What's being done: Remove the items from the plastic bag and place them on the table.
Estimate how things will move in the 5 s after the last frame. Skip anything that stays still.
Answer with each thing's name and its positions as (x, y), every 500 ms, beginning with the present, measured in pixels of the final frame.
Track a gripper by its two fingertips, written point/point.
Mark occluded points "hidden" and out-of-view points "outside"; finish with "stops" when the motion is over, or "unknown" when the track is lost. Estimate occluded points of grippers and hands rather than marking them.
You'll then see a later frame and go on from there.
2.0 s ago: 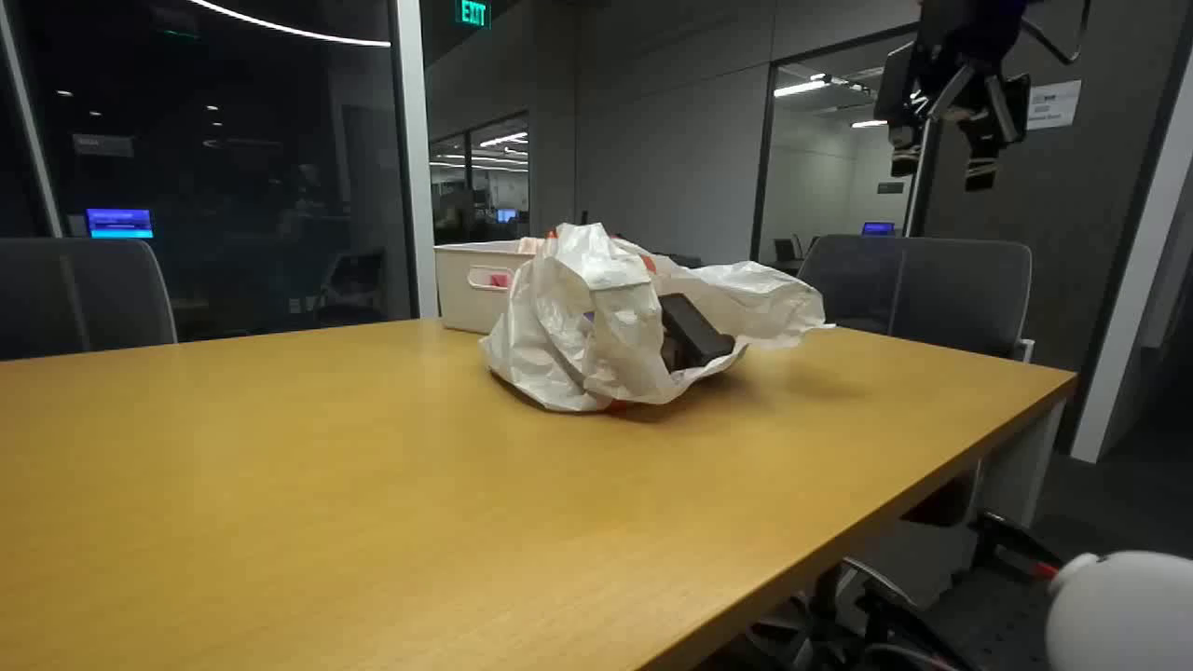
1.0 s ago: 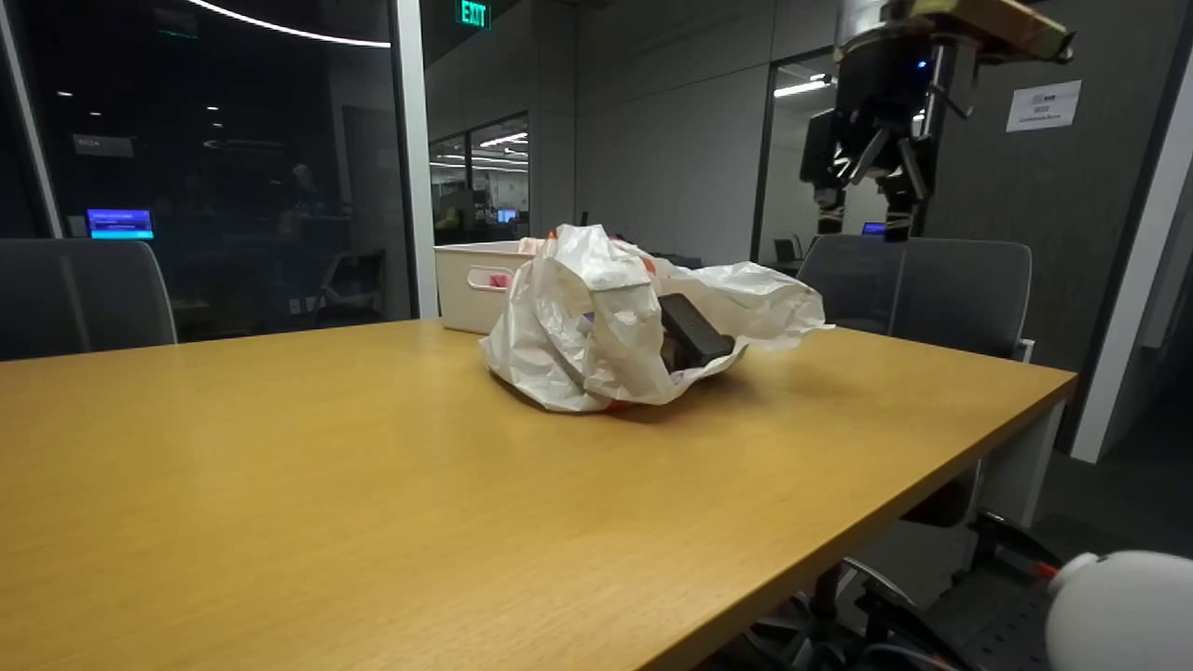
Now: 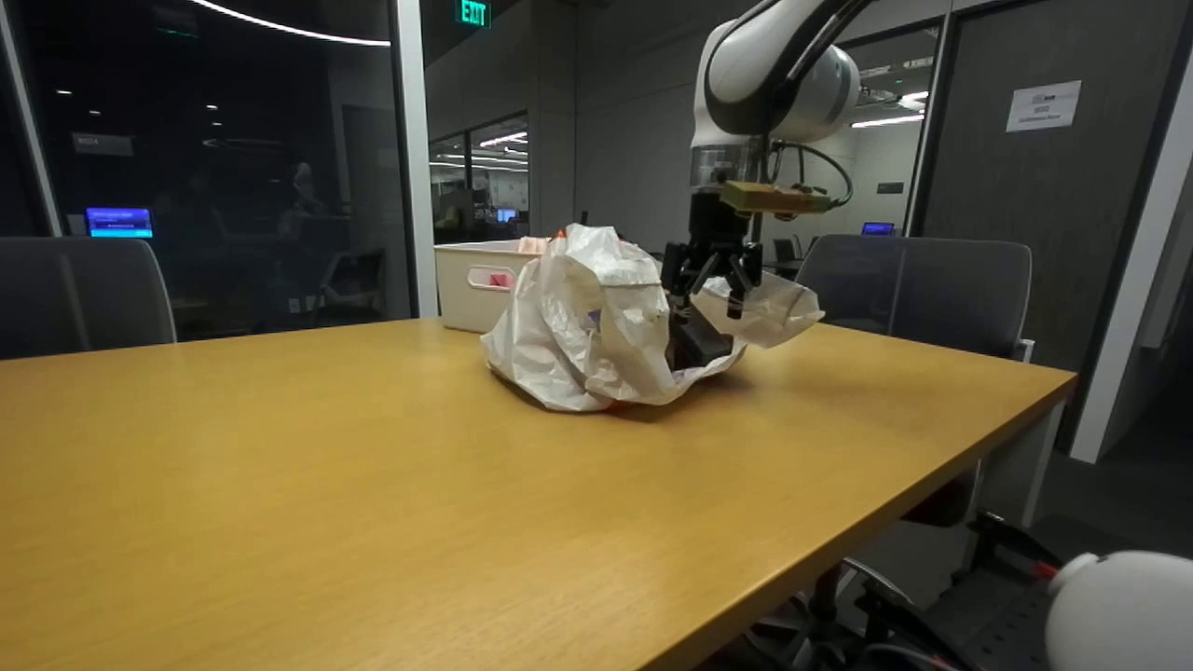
black rectangular block: (695, 330) (695, 342) (716, 330) (789, 262) (850, 282) (880, 322) (895, 363) stops
gripper: (733, 318)/(685, 324) (715, 347)/(673, 353) (721, 341)/(693, 348) (807, 287)/(781, 286) (870, 294)/(839, 302) (906, 319)/(865, 339) (879, 293)/(819, 311) (809, 262)/(747, 267) (732, 296)/(677, 295) (707, 351)/(650, 344) (698, 380)/(662, 377)

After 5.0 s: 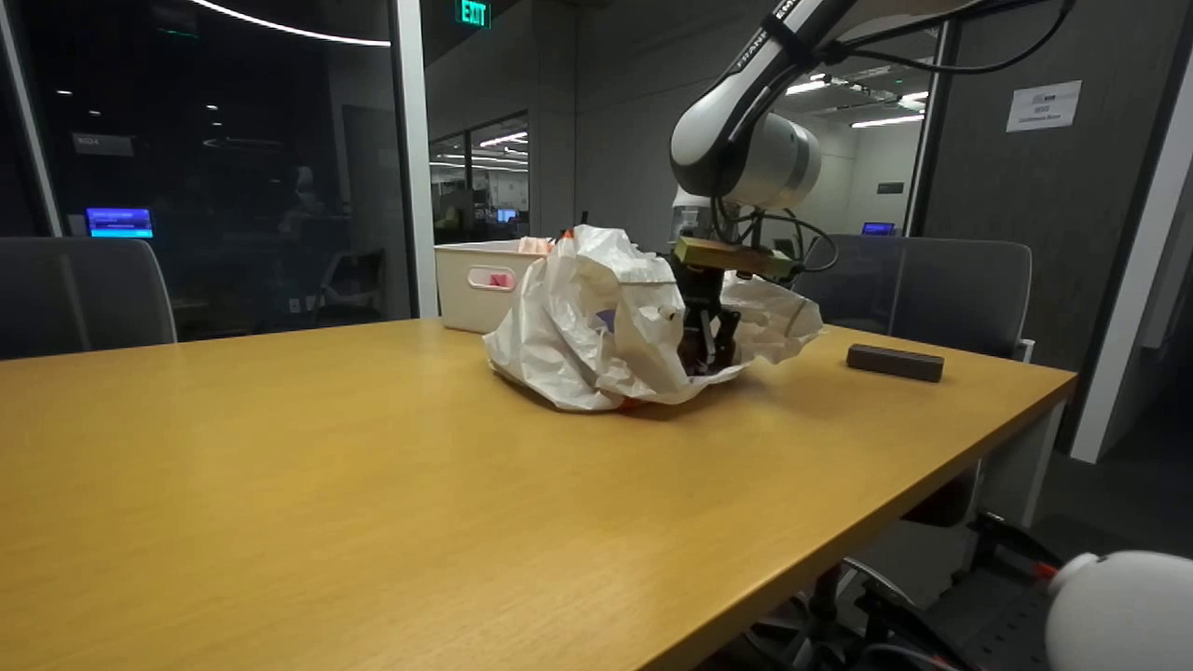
brown plush animal: (693, 352) (704, 347) (745, 302) (787, 254) (802, 231) (804, 242) (829, 257) (904, 234) (916, 313) (916, 341) (916, 341)
gripper: (698, 380)/(662, 377) (684, 372)/(676, 372) (699, 313)/(692, 313) (782, 242)/(775, 239) (836, 202)/(830, 196) (791, 249)/(784, 245) (841, 246)/(833, 243) (915, 221)/(907, 219) (944, 242)/(905, 236) (909, 228)/(839, 212) (826, 276)/(757, 260)

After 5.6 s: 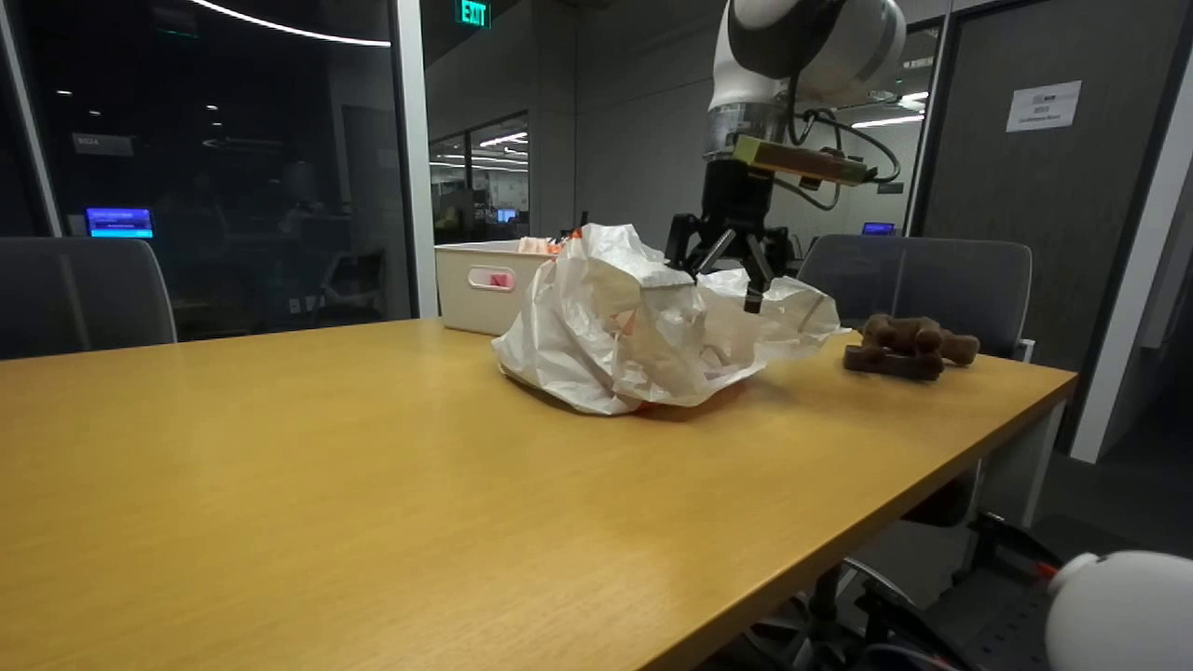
small bottle with orange cap: hidden hidden hidden hidden hidden hidden hidden hidden hidden (733, 293) (788, 238)
gripper: (751, 312)/(691, 310) (748, 316)/(689, 314) (754, 315)/(705, 313) (716, 356)/(677, 344) (671, 344)/(630, 332) (679, 357)/(632, 352) (683, 382)/(639, 386) (665, 382)/(639, 388) (676, 352)/(650, 357) (759, 304)/(737, 303) (817, 244)/(788, 244)

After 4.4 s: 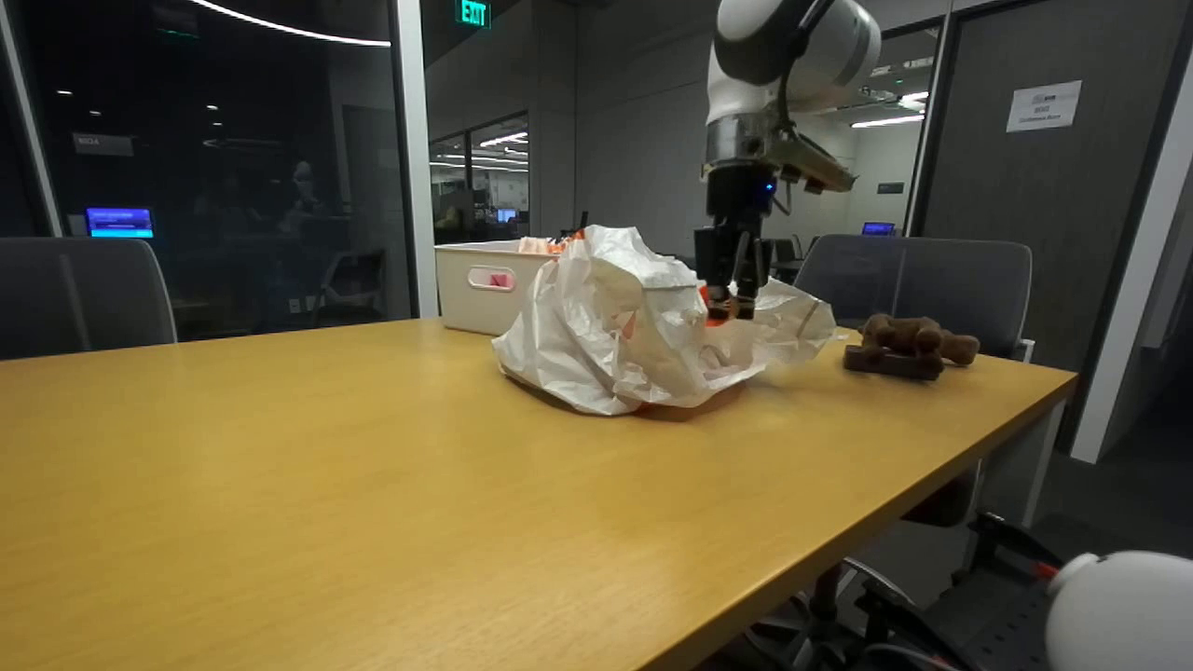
small bottle with orange cap: (721, 304) (777, 249) hidden hidden hidden hidden hidden hidden hidden hidden hidden
gripper: (743, 320)/(721, 321) (810, 247)/(783, 246) (841, 257)/(807, 258) (877, 266)/(833, 268) (887, 267)/(826, 269) (851, 258)/(797, 263) (852, 259)/(810, 270) (839, 290)/(801, 303) (727, 288)/(693, 304) (674, 312)/(639, 324) (636, 358)/(599, 369)

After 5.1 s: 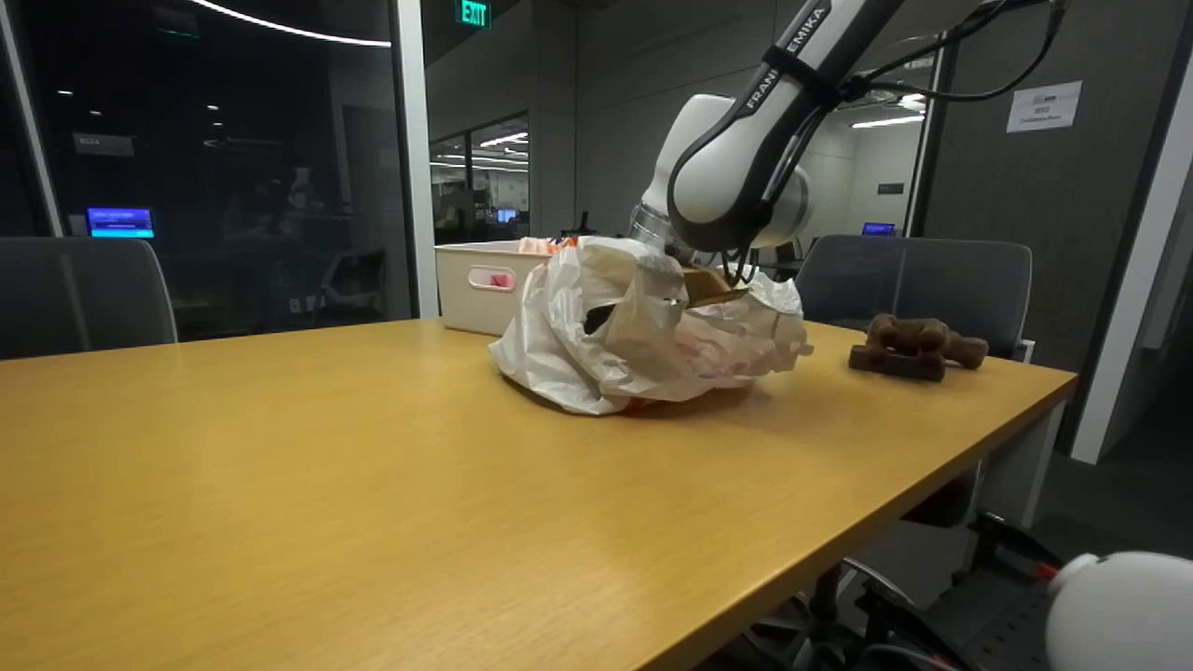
white plastic bag: (638, 330) (631, 322) (620, 325) (601, 328) (598, 326) stops
gripper: (625, 353)/(589, 364) (600, 305)/(567, 319) (599, 343)/(569, 364) (564, 348)/(545, 361) (558, 351)/(557, 352) (555, 350)/(551, 353) (572, 333)/(549, 349) (595, 319)/(564, 342) (586, 331)/(556, 355) (562, 335)/(543, 350) (556, 341)/(555, 342)

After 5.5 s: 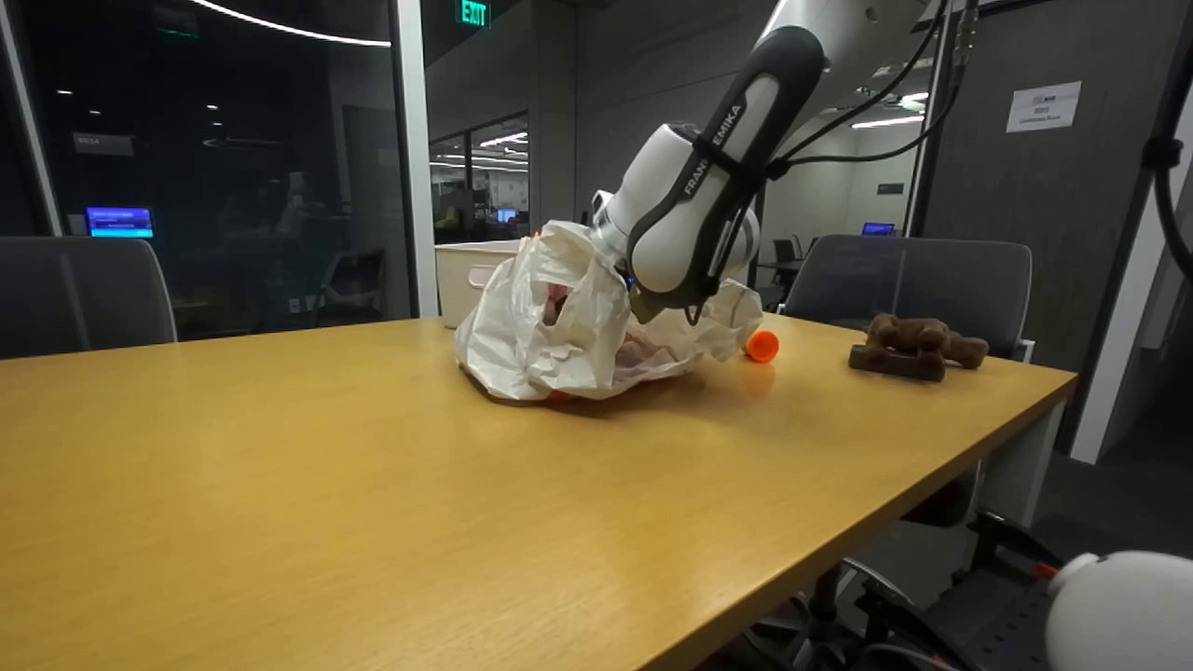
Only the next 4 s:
red plush radish with green leaves: hidden hidden hidden (675, 257) (685, 280) (705, 323) (728, 351) (738, 358) (738, 358)
gripper: (561, 330)/(560, 331) (595, 323)/(594, 324) (633, 298)/(632, 299) (695, 245)/(694, 246) (732, 167)/(731, 167) (781, 126)/(779, 126) (832, 125)/(829, 125) (826, 179)/(801, 172) (776, 282)/(738, 280)

